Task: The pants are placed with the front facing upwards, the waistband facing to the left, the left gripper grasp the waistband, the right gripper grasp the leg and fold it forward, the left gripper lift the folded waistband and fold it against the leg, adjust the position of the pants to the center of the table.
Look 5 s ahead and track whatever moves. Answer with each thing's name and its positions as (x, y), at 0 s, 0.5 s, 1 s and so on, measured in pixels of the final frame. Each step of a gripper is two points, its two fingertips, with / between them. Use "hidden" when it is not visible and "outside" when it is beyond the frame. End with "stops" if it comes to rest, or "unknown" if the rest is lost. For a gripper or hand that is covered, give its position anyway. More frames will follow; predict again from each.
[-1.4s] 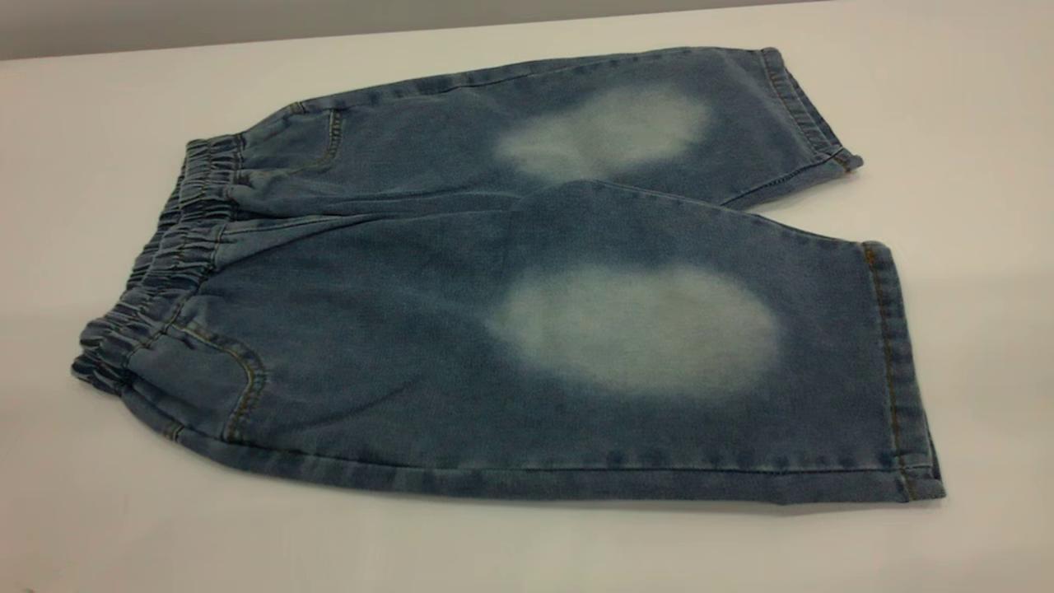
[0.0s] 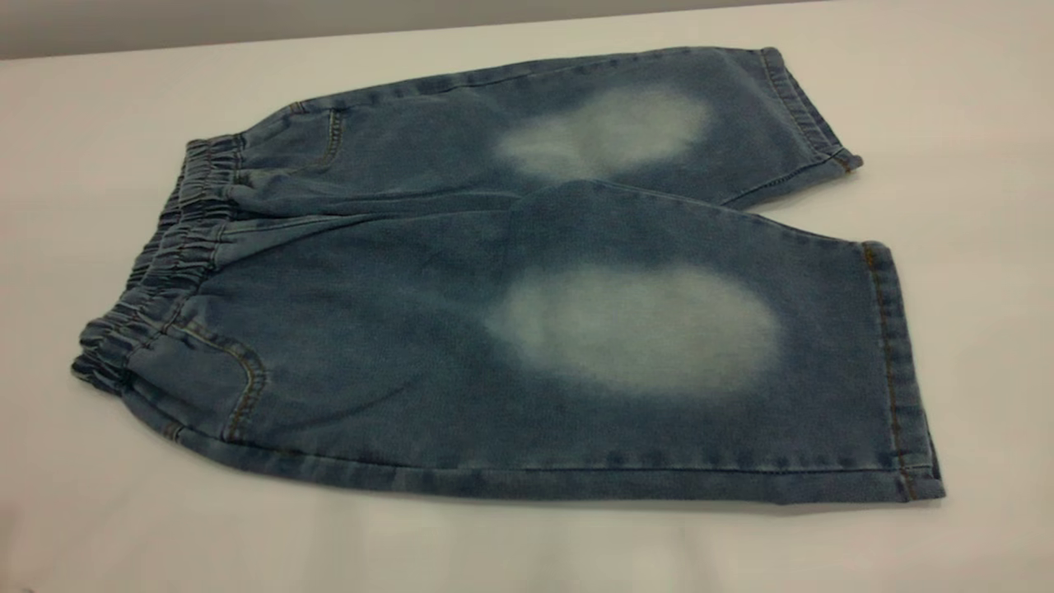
robot's left gripper: outside outside outside (8, 339)/(76, 323) (61, 363)/(125, 351) (84, 388)/(147, 377) (97, 385)/(134, 379) (111, 383)/(120, 382) stops
robot's right gripper: outside outside (1028, 56)/outside (1014, 82)/outside (1010, 89)/outside (1010, 89)/outside (1010, 93)/outside (1004, 178)/outside (949, 351)/(1017, 373) (919, 378)/(974, 409) (887, 458)/(933, 494)

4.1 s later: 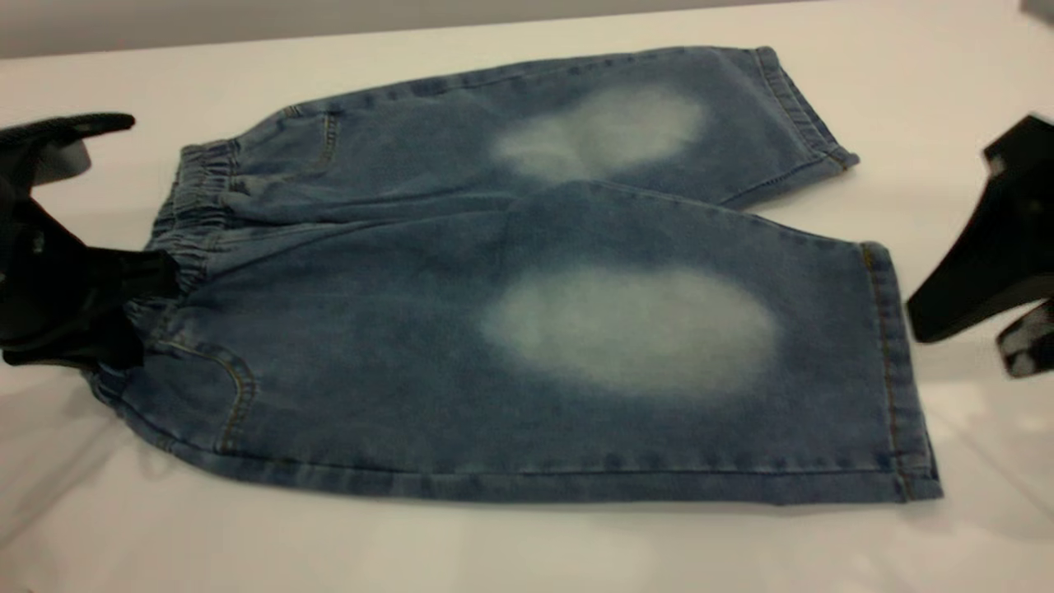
blue denim pants: (522, 290) (522, 290) (522, 290) (521, 290) (520, 289) (517, 287) (507, 275) (487, 230) (488, 168) (486, 145) (479, 140)
robot's left gripper: (110, 385)/(120, 383) (110, 385)/(120, 383) (111, 384)/(120, 382) (111, 381)/(120, 380) (111, 381)/(120, 380) (111, 381)/(120, 380) (100, 352)/(110, 350) (101, 272)/(110, 270) (117, 170)/(127, 168) (136, 147)/(145, 145) (108, 136)/(118, 133)
robot's right gripper: (931, 365)/(998, 386) (923, 394)/(976, 428) (887, 467)/(933, 503) (883, 500)/(929, 536) (826, 439)/(860, 488) (840, 470)/(845, 477) (842, 405)/(844, 408) (843, 250)/(845, 253) (834, 104)/(836, 107) (836, 2)/(837, 5) outside

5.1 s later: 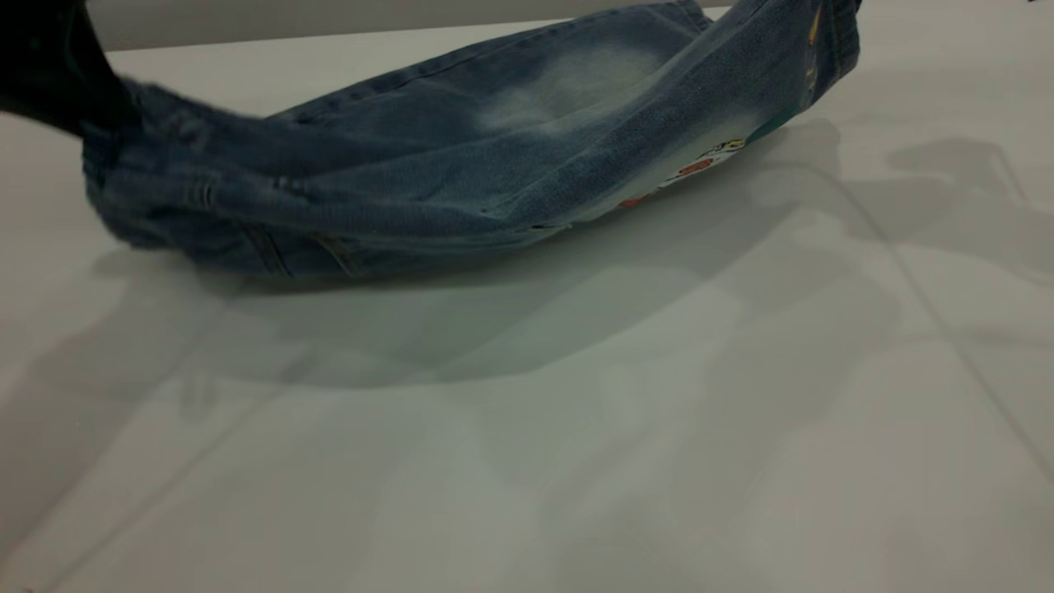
blue denim pants: (478, 140) (480, 155) (476, 154) (465, 155) (445, 135) (452, 112) (453, 101) (449, 99) (436, 104) (428, 105) (421, 107)
robot's left gripper: (102, 149)/(113, 146) (106, 169)/(116, 166) (149, 161)/(158, 158) (128, 153)/(137, 149) (89, 133)/(98, 130) (143, 83)/(151, 80) (168, 51)/(176, 48) (181, 60)/(188, 58) (168, 60)/(181, 57) (151, 58)/(197, 49) (108, 15)/(166, 2)

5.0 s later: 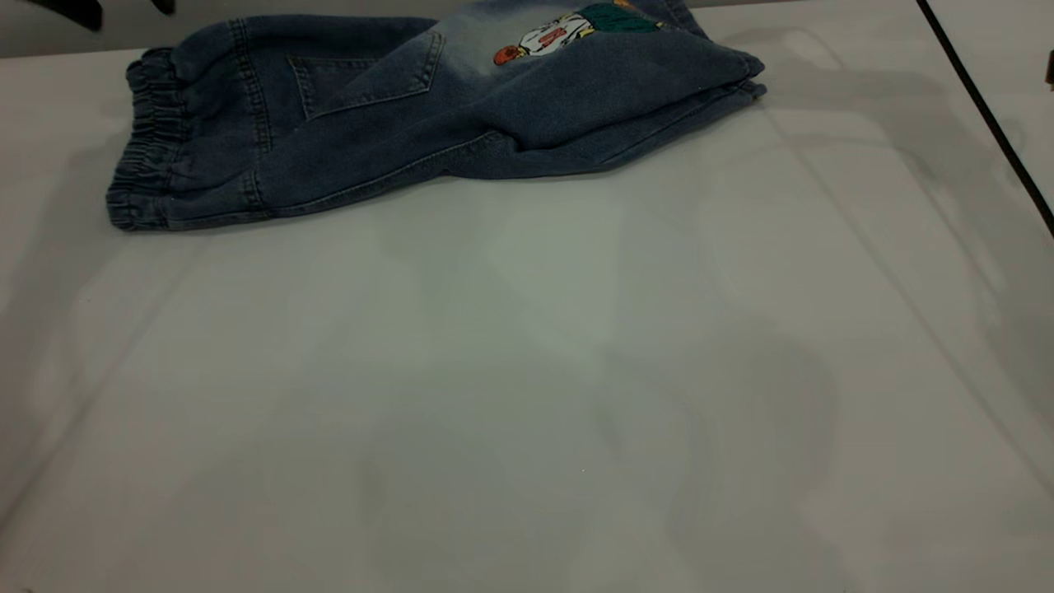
robot's left gripper: (101, 8)/outside (22, 86)/(89, 82) outside/(59, 60) outside outside outside/(13, 171) outside/(7, 123) outside outside outside (22, 157)/(48, 139)

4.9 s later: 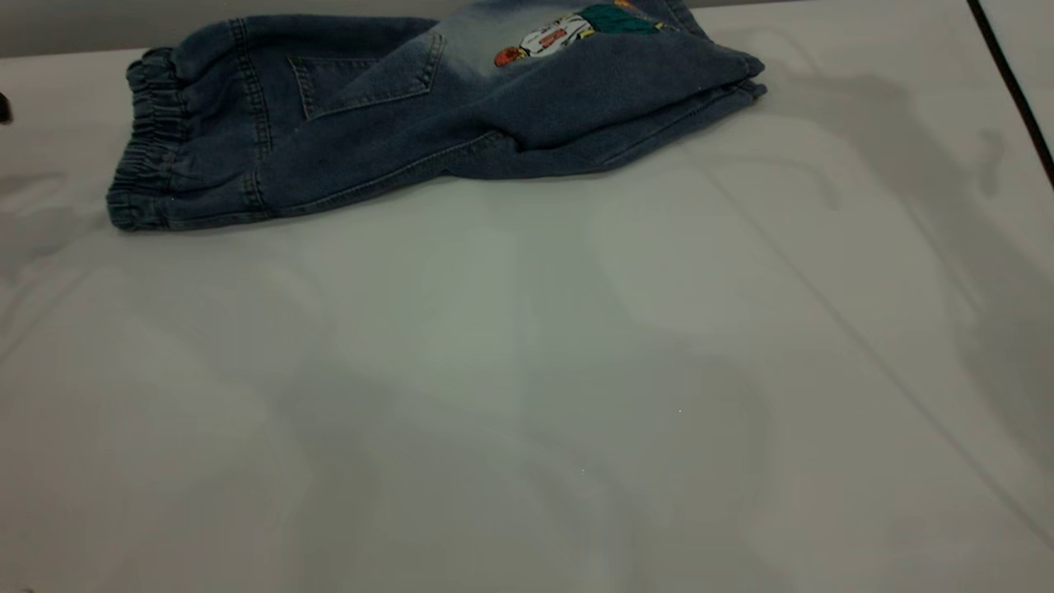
blue denim pants: (420, 107) (420, 107) (420, 107) (420, 107) (421, 107) (427, 107) (434, 106) (443, 105) (460, 98) (469, 86) (463, 99)
robot's left gripper: outside/(9, 122) (47, 164)/(88, 143) (65, 197)/(115, 169) (78, 179)/(131, 146) (115, 206)/(167, 173) (150, 194)/(197, 162) (174, 184)/(184, 176) (193, 177)/(199, 172) (210, 157)/(216, 152) outside outside
robot's right gripper: outside outside outside outside outside outside outside (423, 35)/(474, 35) (438, 103)/(486, 99) (381, 148)/(431, 143) (278, 183)/(333, 173)

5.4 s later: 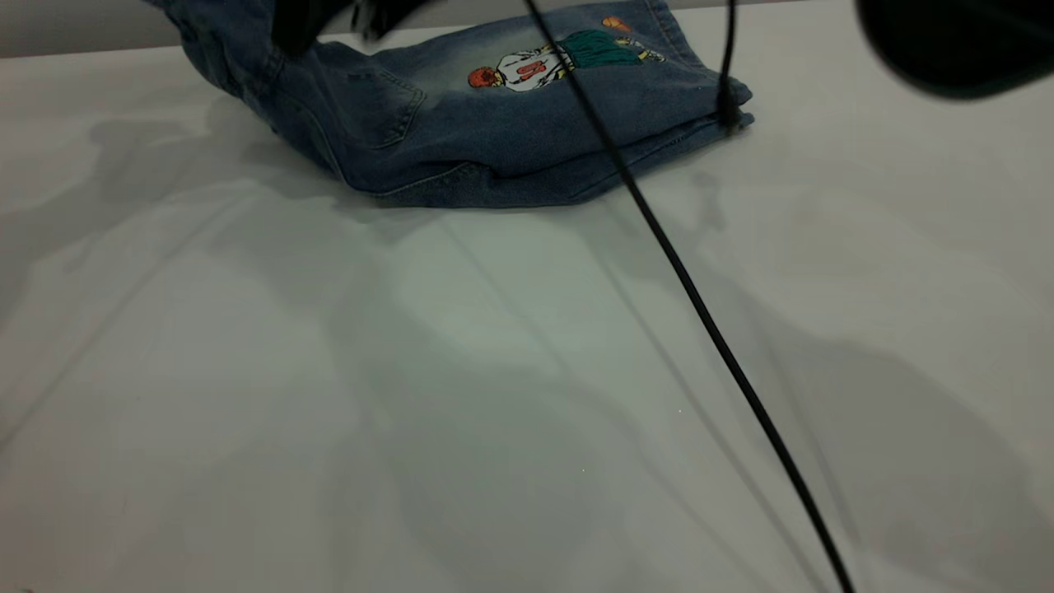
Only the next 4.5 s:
blue denim pants: (455, 99) (452, 99) (474, 99) (470, 109) (452, 120) (465, 126) (480, 131) (490, 134) stops
robot's left gripper: outside outside outside outside outside outside outside outside outside (374, 39)/(430, 49)
robot's right gripper: (302, 50)/(356, 39) outside (604, 91)/(648, 73) (552, 131)/(597, 117) (548, 20)/(596, 2) outside outside stops

